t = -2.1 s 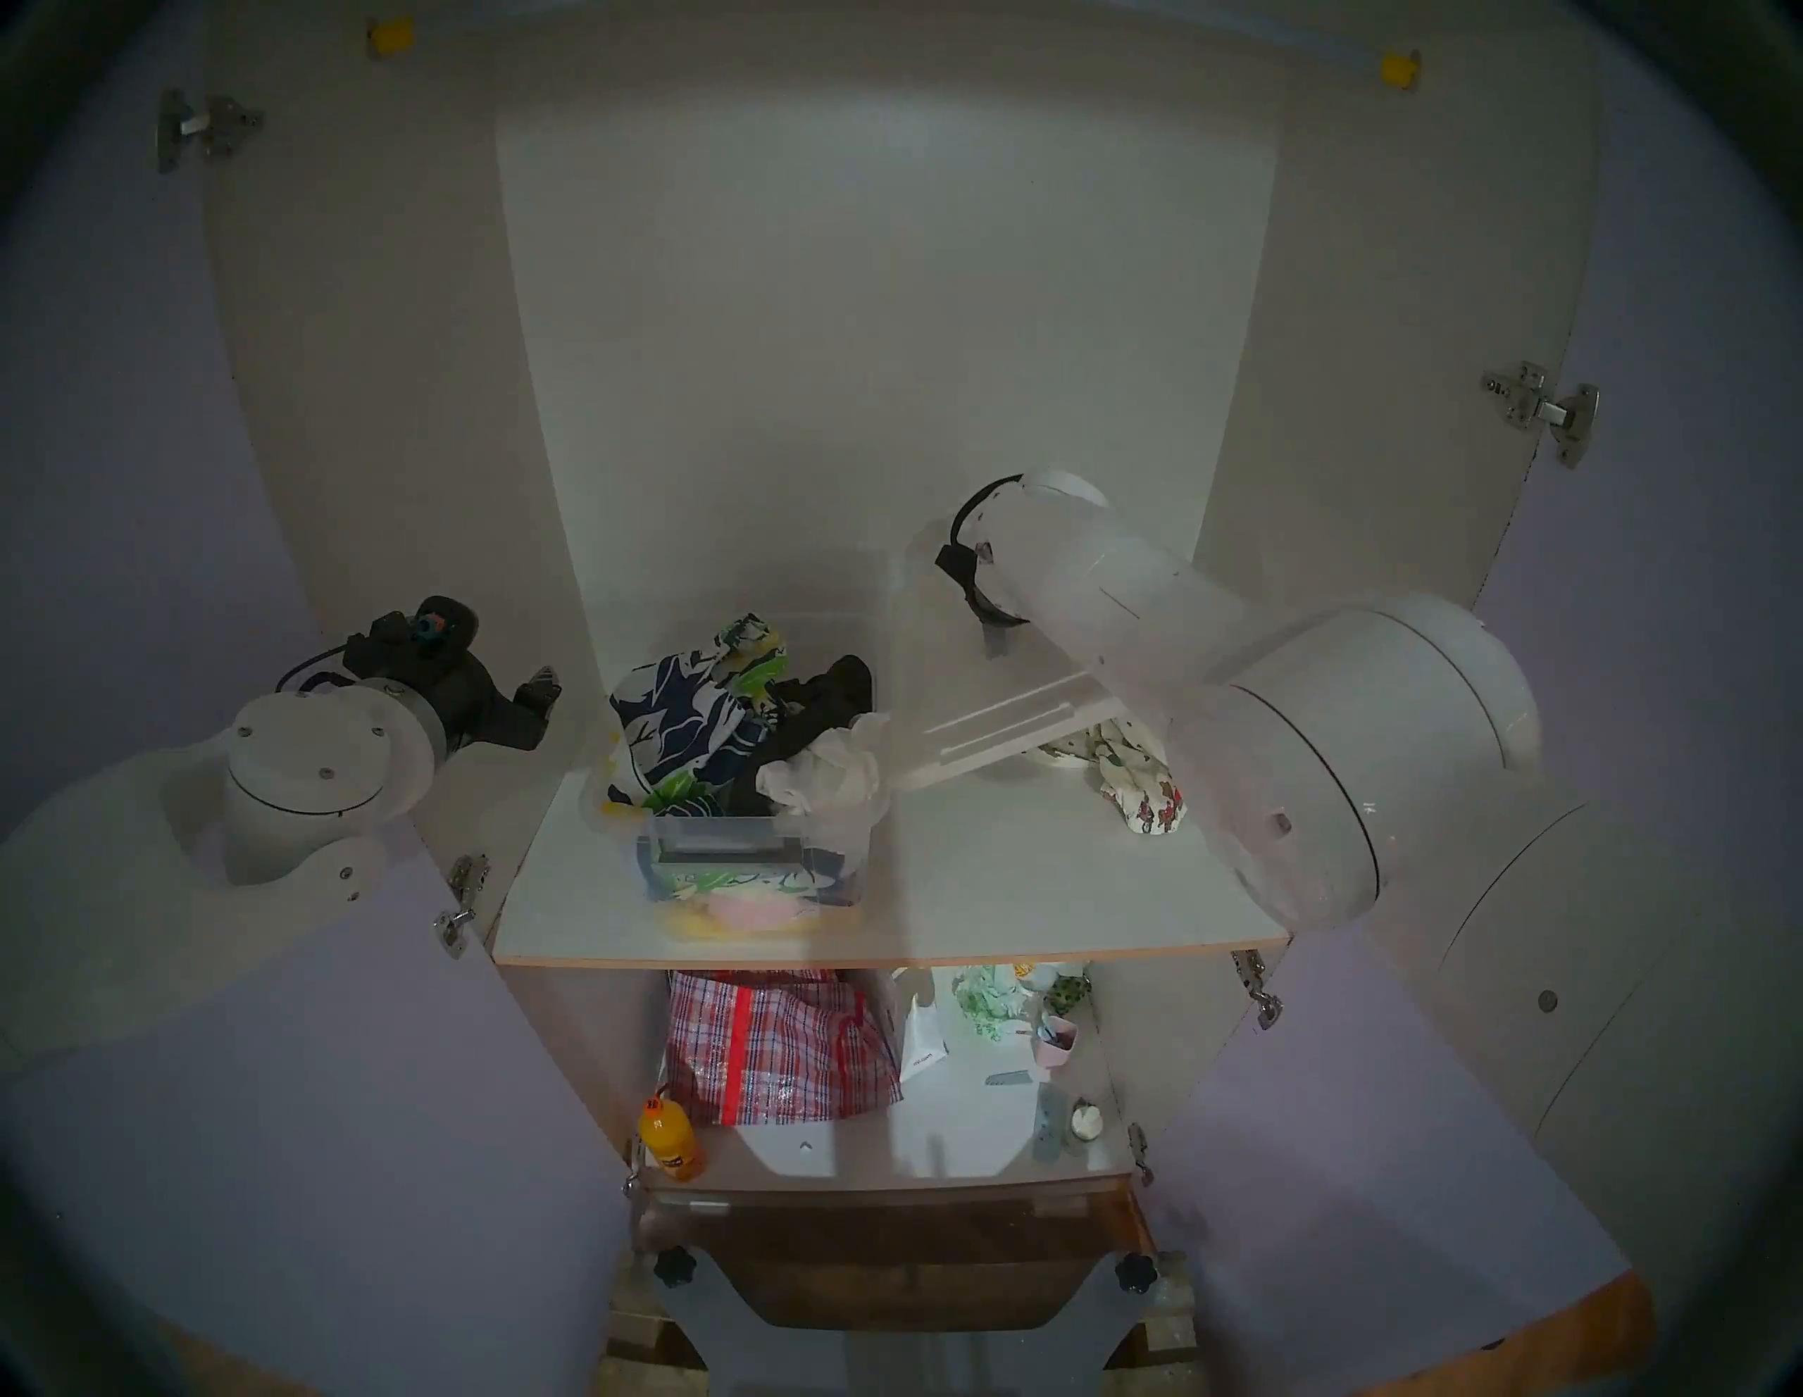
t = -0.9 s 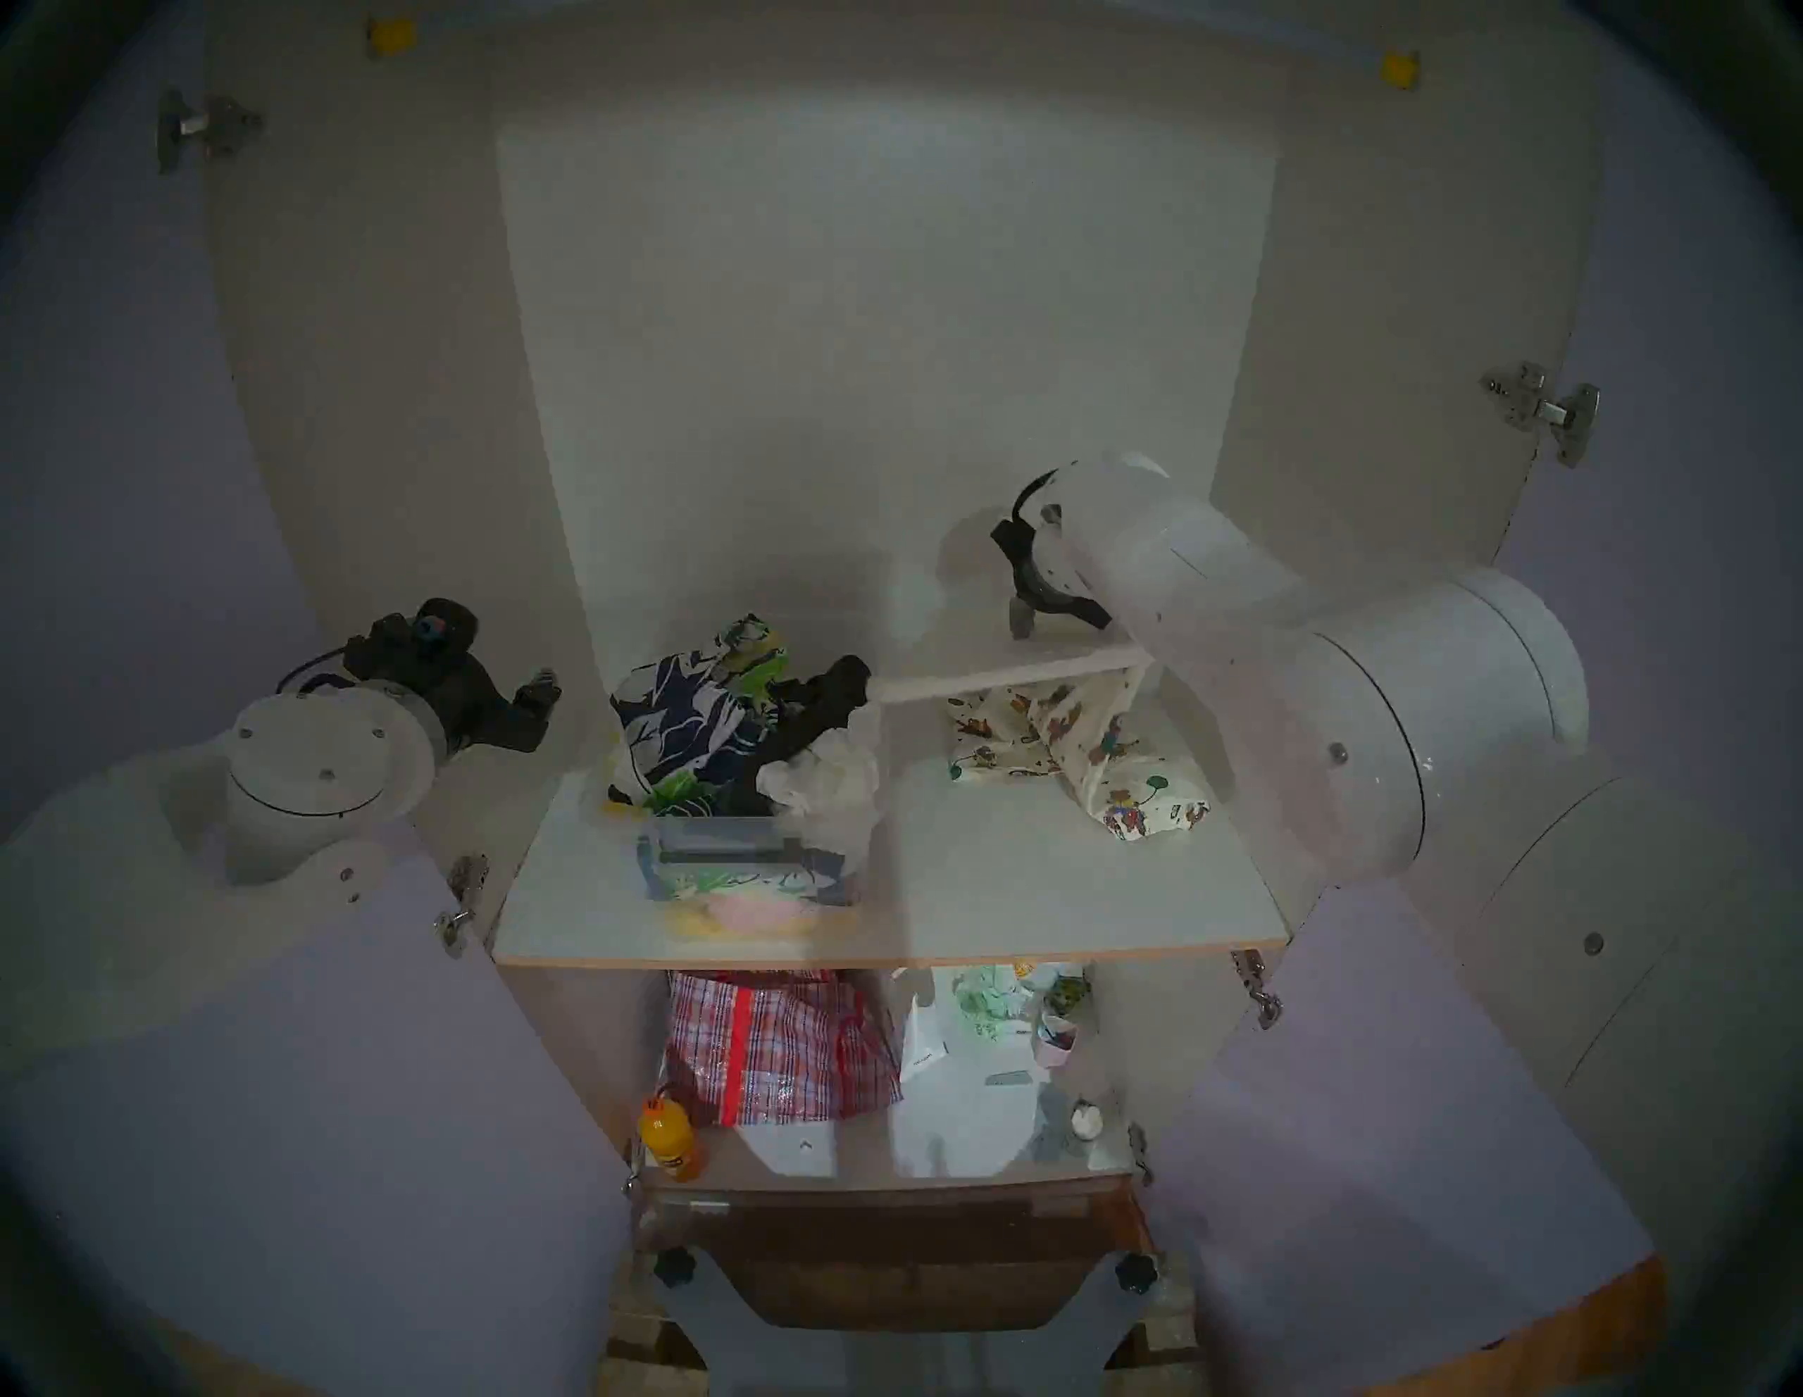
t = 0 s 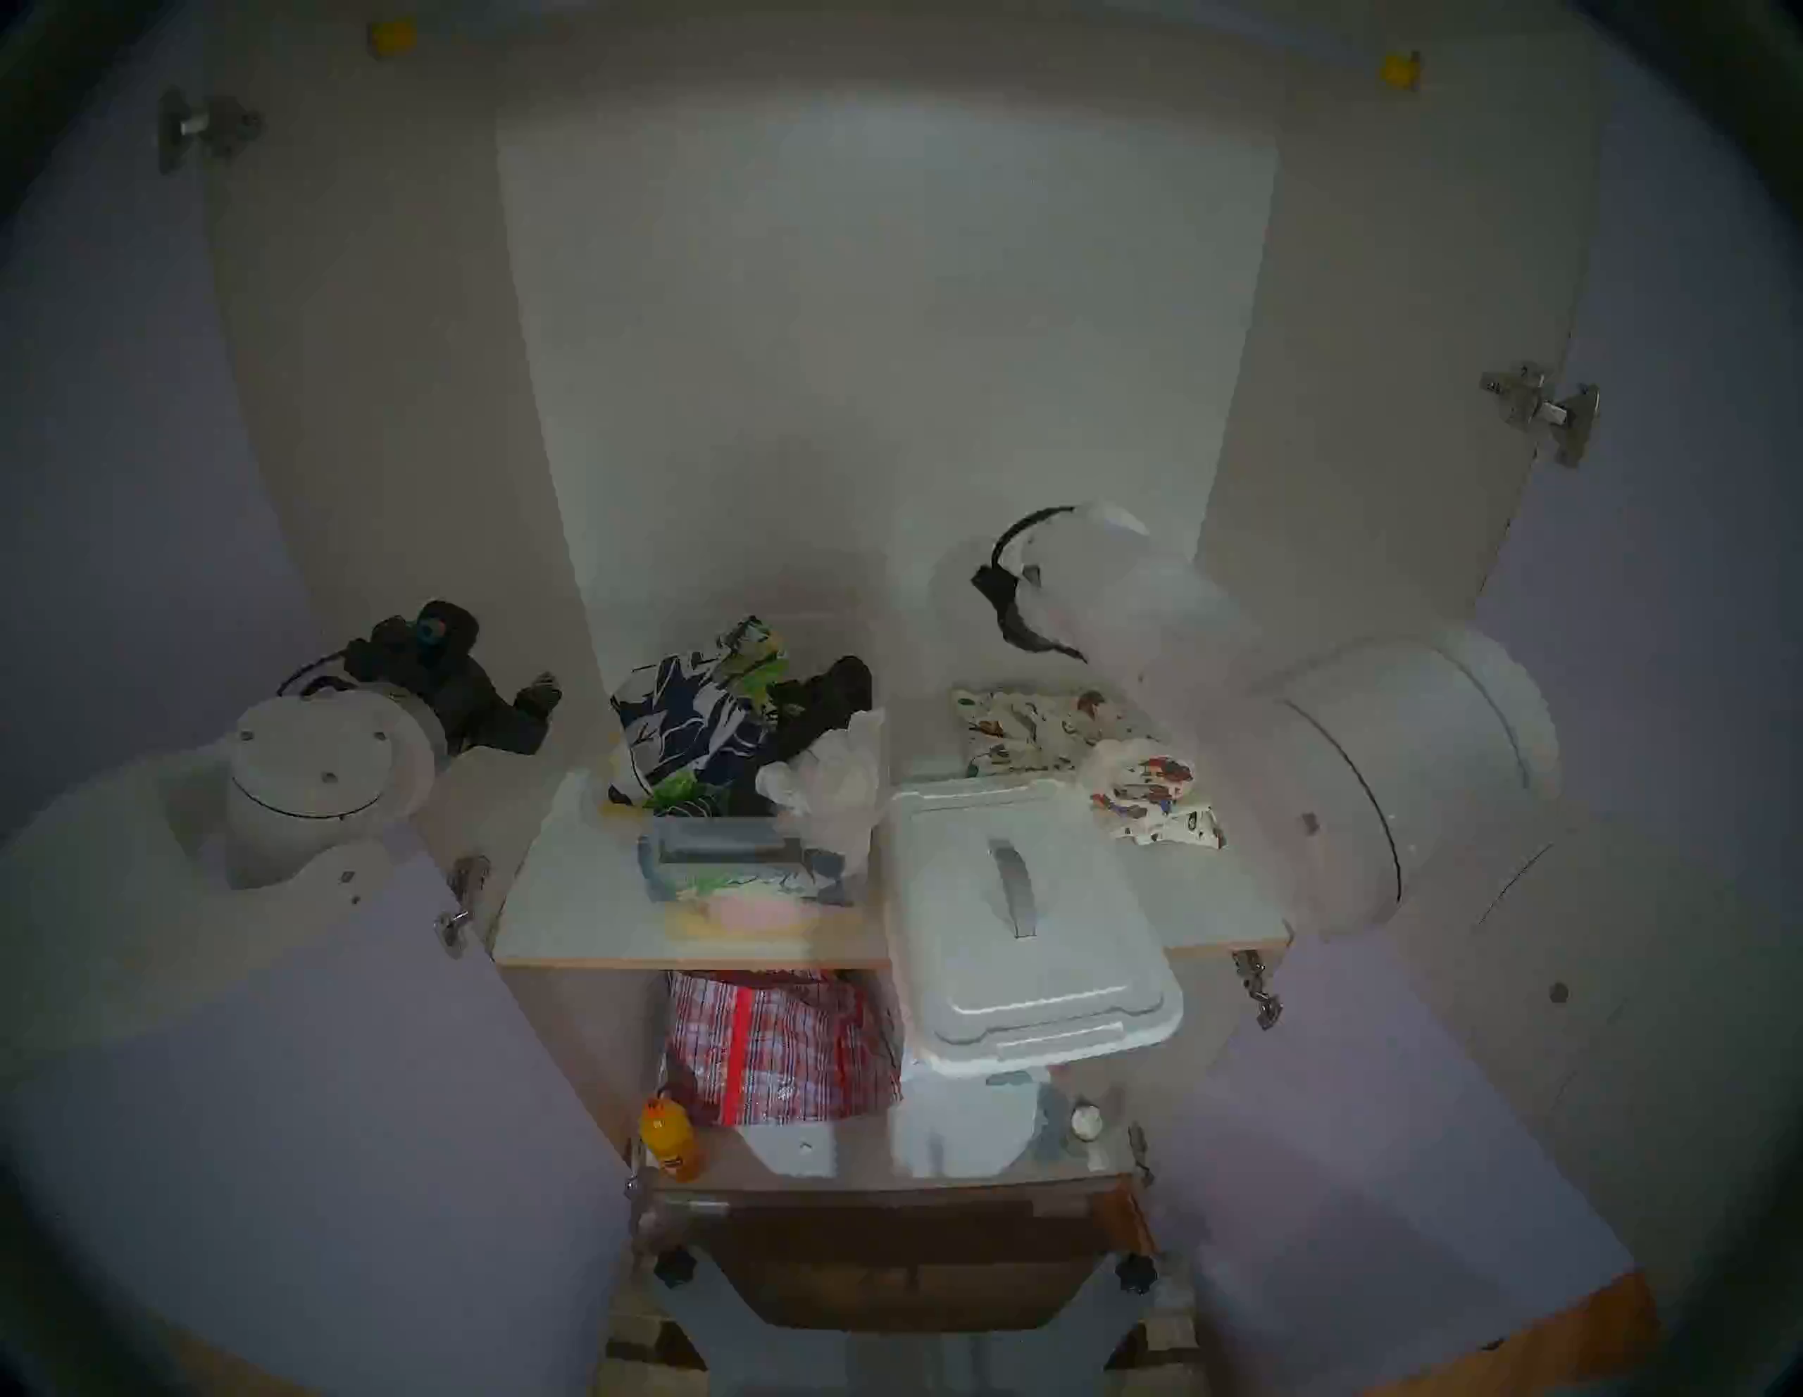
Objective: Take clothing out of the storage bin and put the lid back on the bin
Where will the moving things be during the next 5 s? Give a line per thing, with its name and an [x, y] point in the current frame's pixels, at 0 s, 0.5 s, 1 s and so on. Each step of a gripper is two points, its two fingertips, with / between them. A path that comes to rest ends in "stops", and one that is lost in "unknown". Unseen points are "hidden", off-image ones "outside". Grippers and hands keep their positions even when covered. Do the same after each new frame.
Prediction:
white bin lid with gray handle: [1023, 915] [1023, 915] [1023, 915] [1023, 915] [1024, 915] [1028, 900] [1026, 836] [1024, 772] [1023, 710] [1025, 656] [966, 625]
robot's right gripper: [1015, 631]/[1012, 628] [1072, 713]/[1008, 695] [1099, 804]/[1033, 811] [1058, 852]/[995, 859] [1054, 887]/[992, 897] [1018, 901]/[1010, 902] [1003, 787]/[996, 786] [1004, 735]/[996, 733] [1028, 681]/[1021, 678] [1039, 626]/[1033, 623] [985, 592]/[978, 588]

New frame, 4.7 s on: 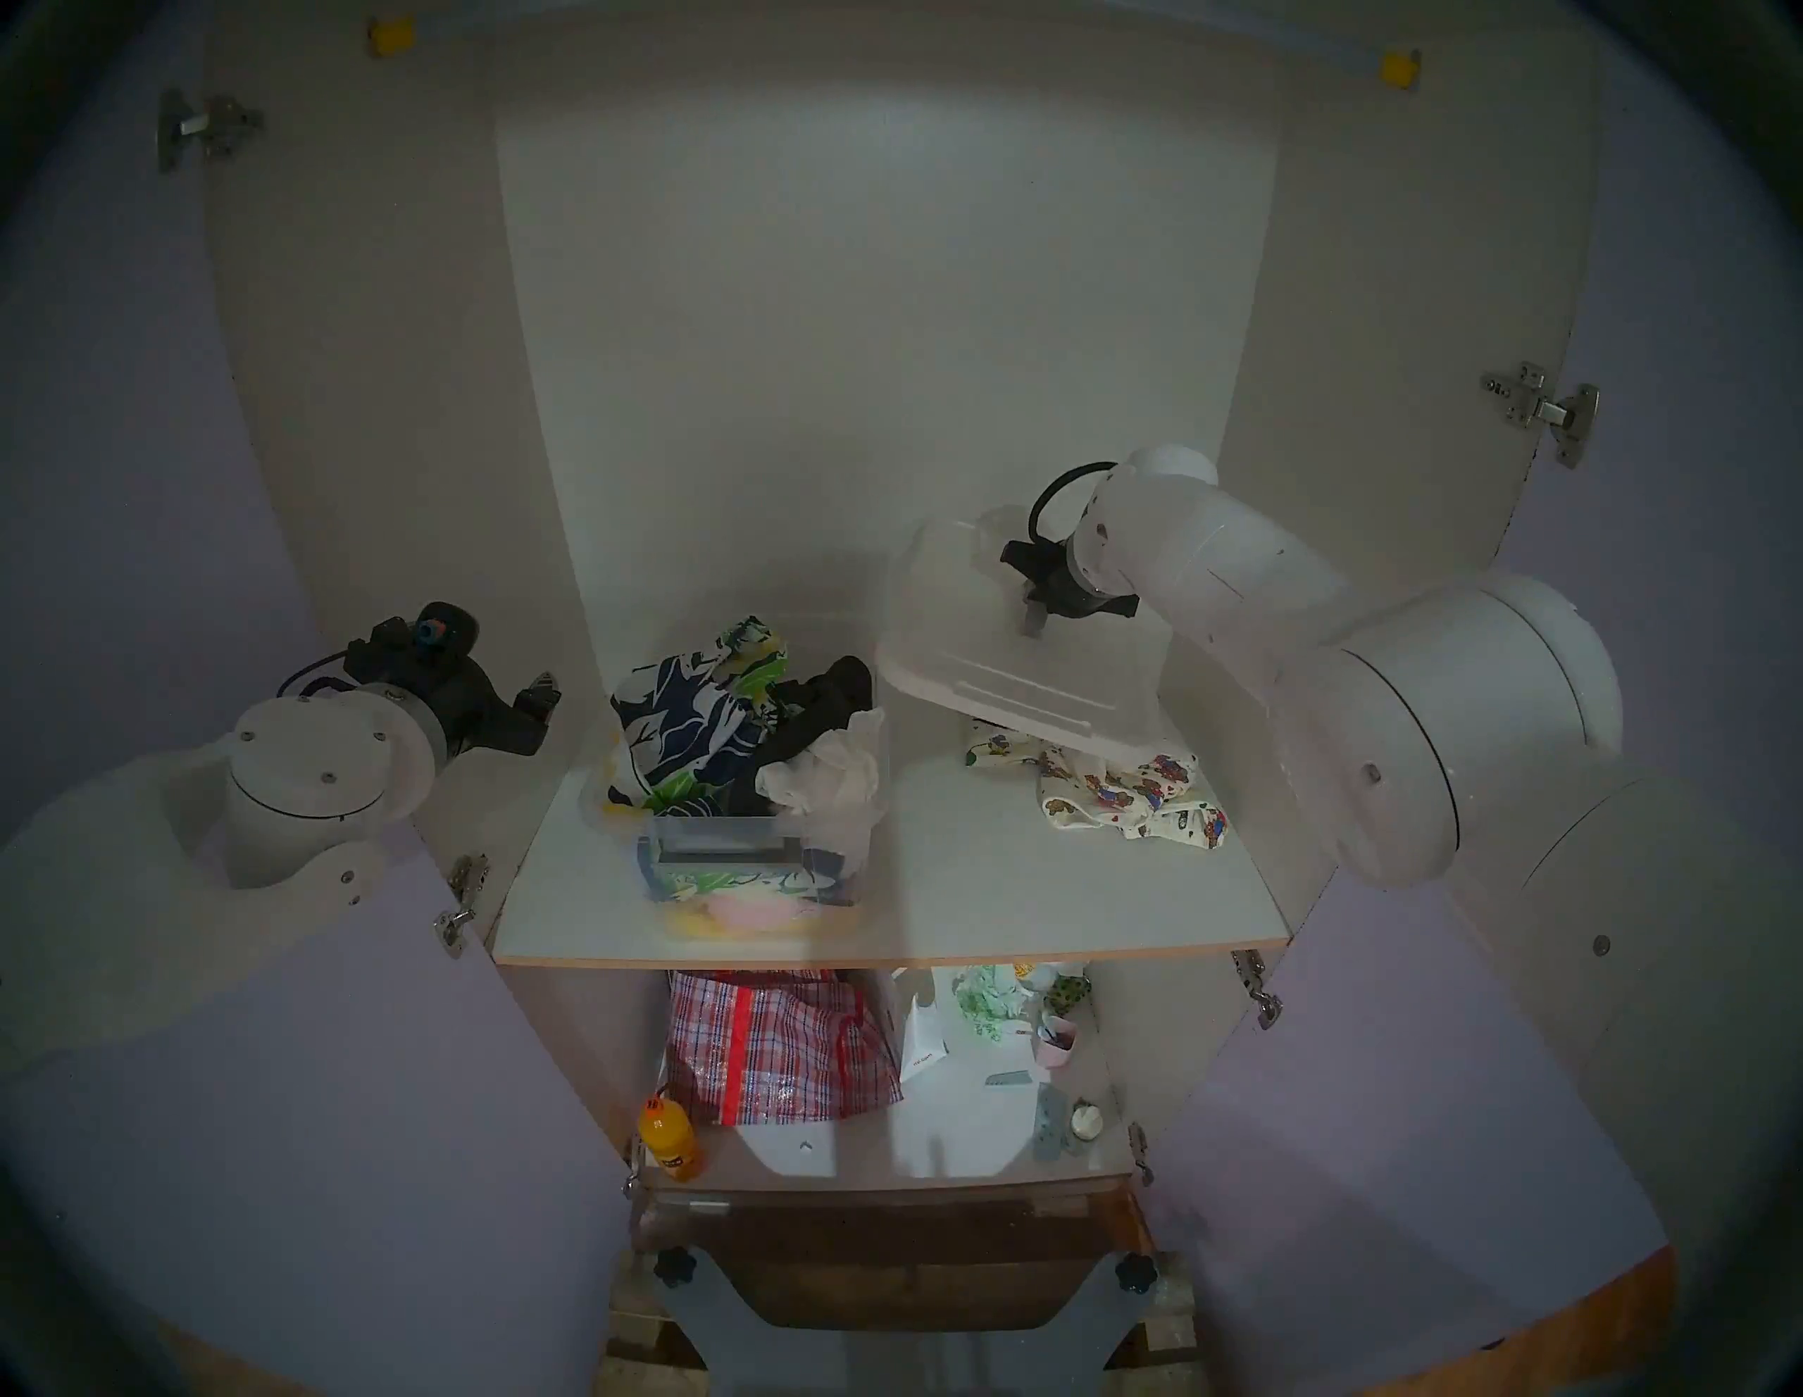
white bin lid with gray handle: [1025, 634] [927, 620] [806, 625] [761, 659] [789, 693] [766, 698] [741, 717] [722, 731] [728, 724] stops
robot's right gripper: [1036, 606]/[1029, 603] [938, 587]/[931, 584] [809, 592]/[802, 589] [774, 625]/[766, 623] [802, 660]/[794, 659] [775, 663]/[767, 661] [739, 669]/[731, 669] [730, 687]/[722, 687] [734, 681]/[725, 681] [747, 673]/[739, 672] [754, 678]/[746, 677]

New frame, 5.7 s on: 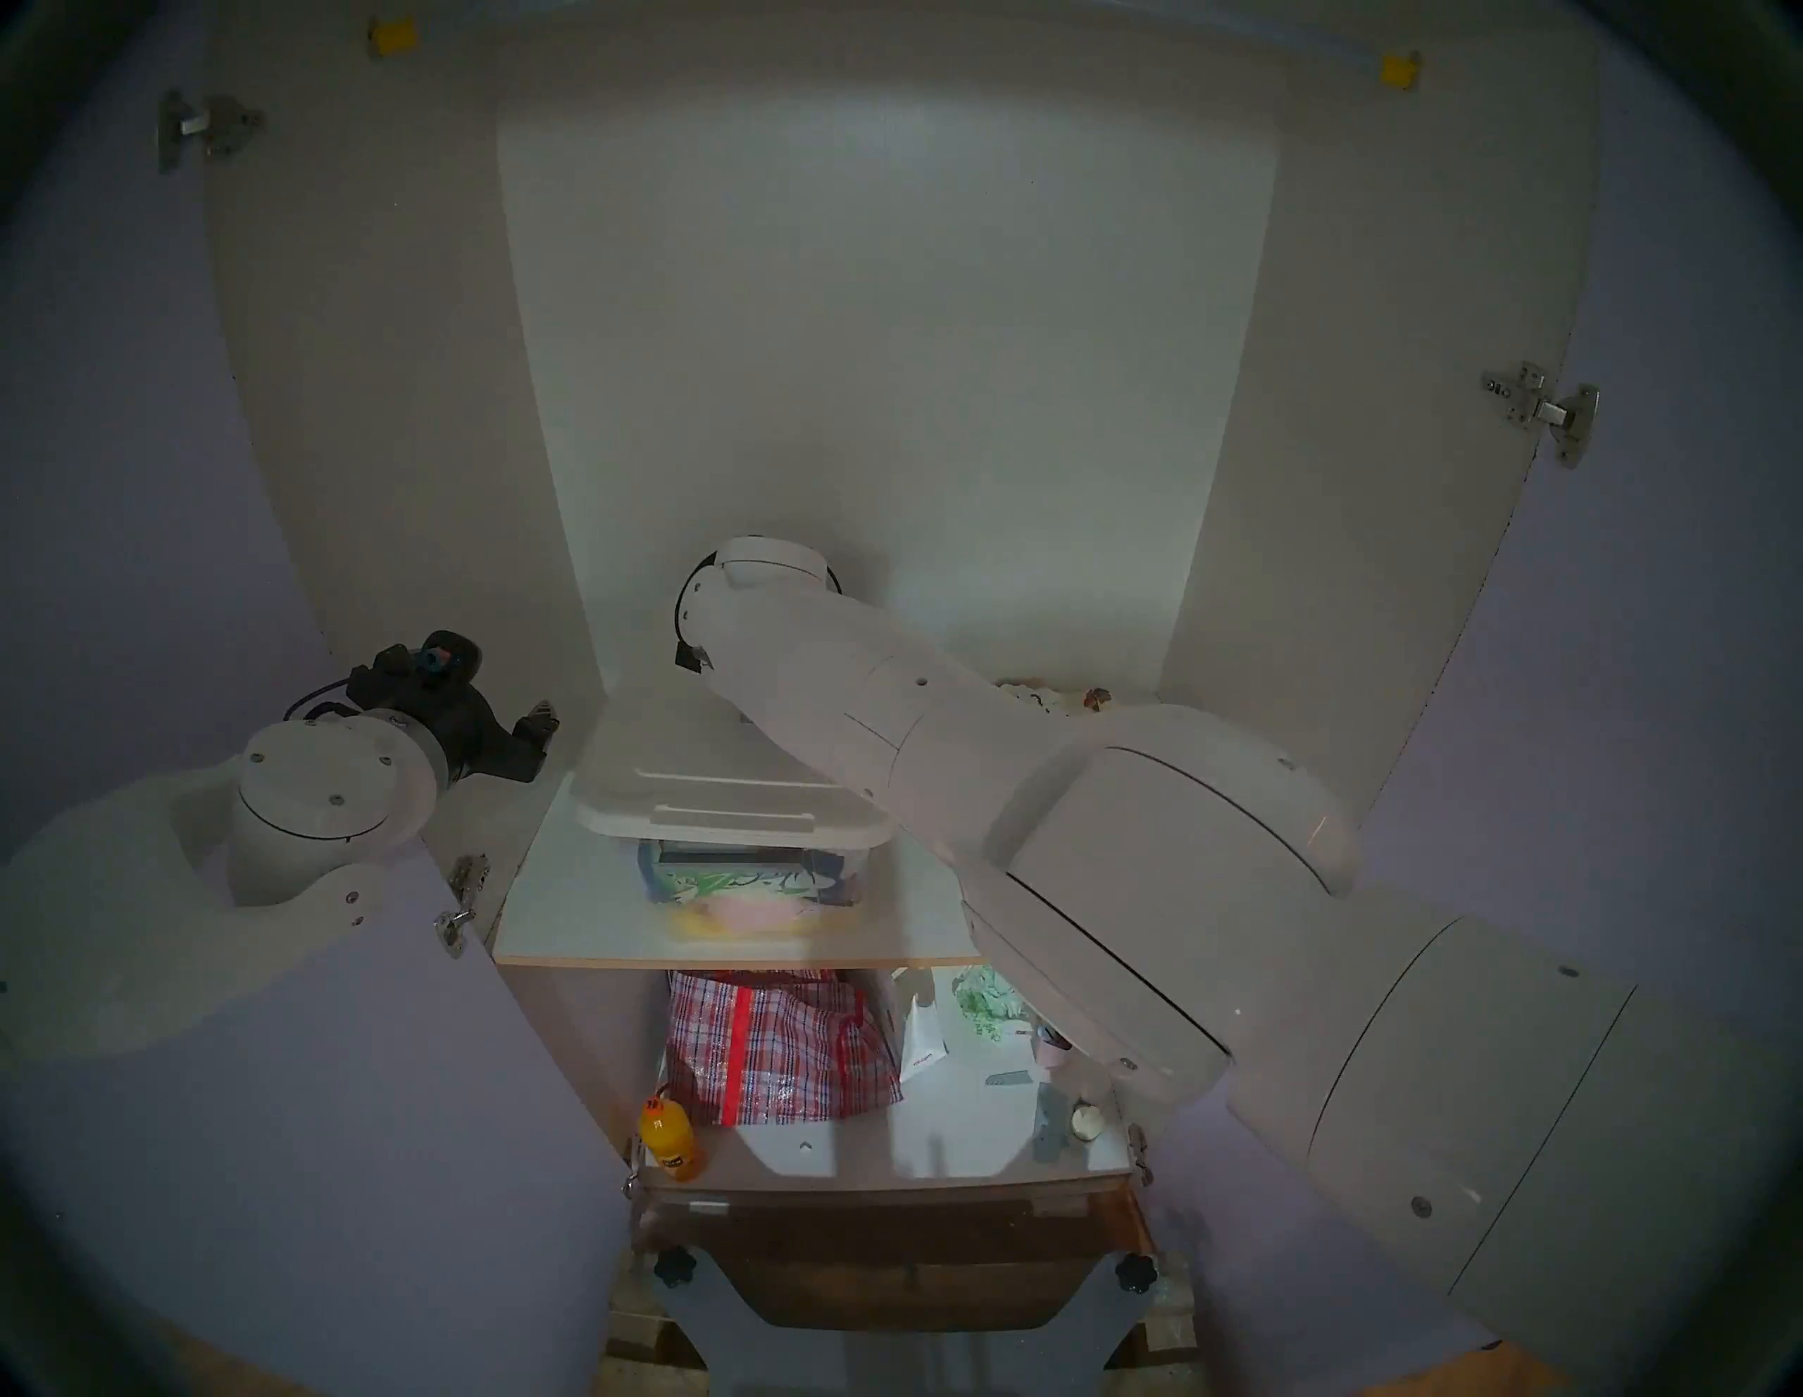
robot's right gripper: [758, 685]/[750, 683] [751, 685]/[743, 684] [749, 694]/[740, 694] [779, 693]/[702, 690] [772, 670]/[695, 669] [770, 636]/[692, 634] [924, 611]/[853, 605] [980, 616]/[912, 609] [967, 621]/[899, 616] [983, 626]/[916, 623] [982, 626]/[916, 625]

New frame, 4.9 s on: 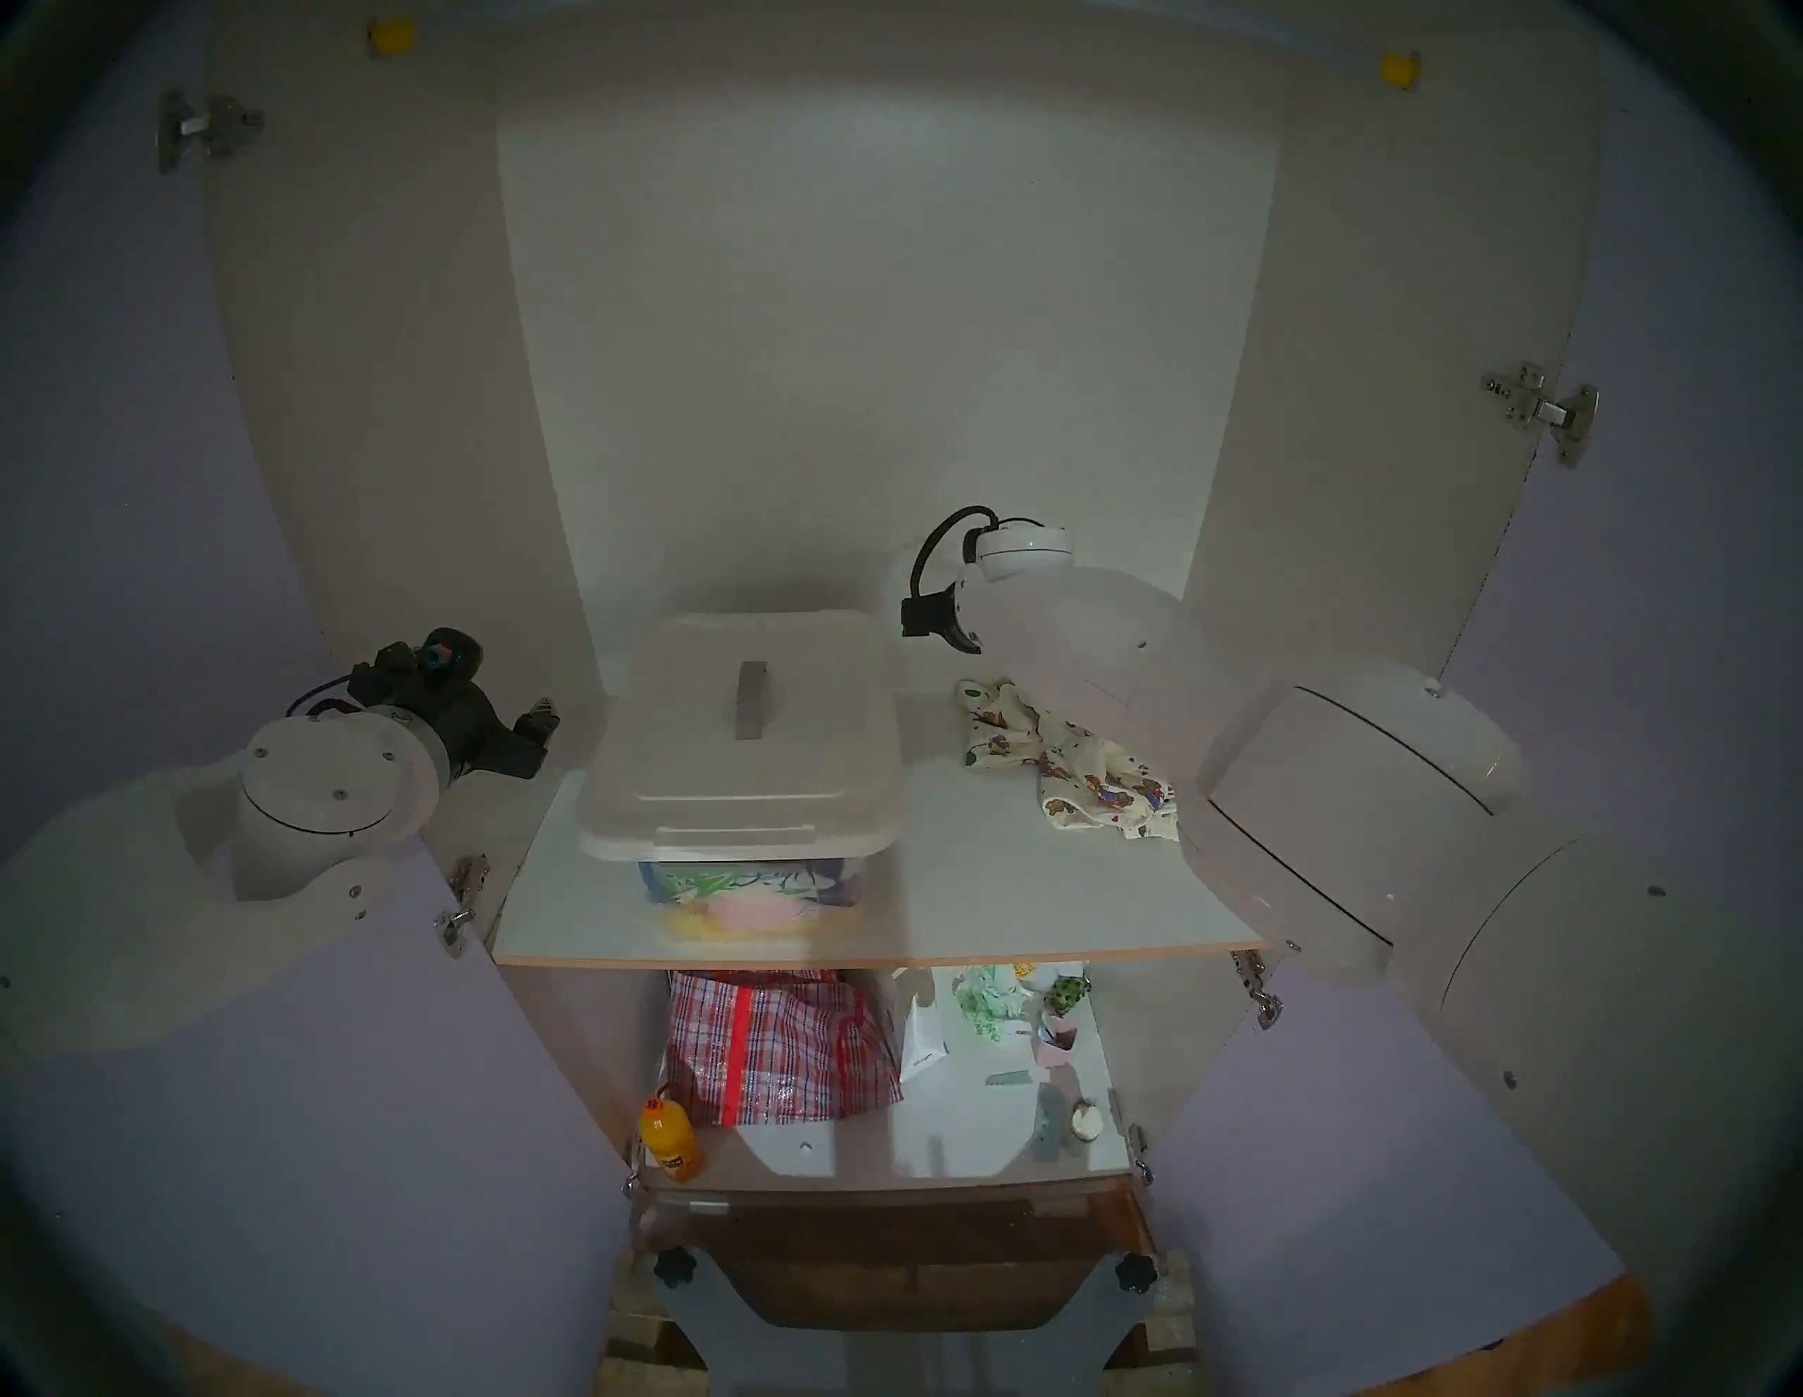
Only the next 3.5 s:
robot's left gripper: [458, 654]/[542, 693] [477, 650]/[561, 686] [483, 629]/[567, 659] [510, 605]/[595, 628] [559, 592]/[642, 610] [564, 579]/[647, 594] [552, 528]/[635, 540] [557, 517]/[639, 529]

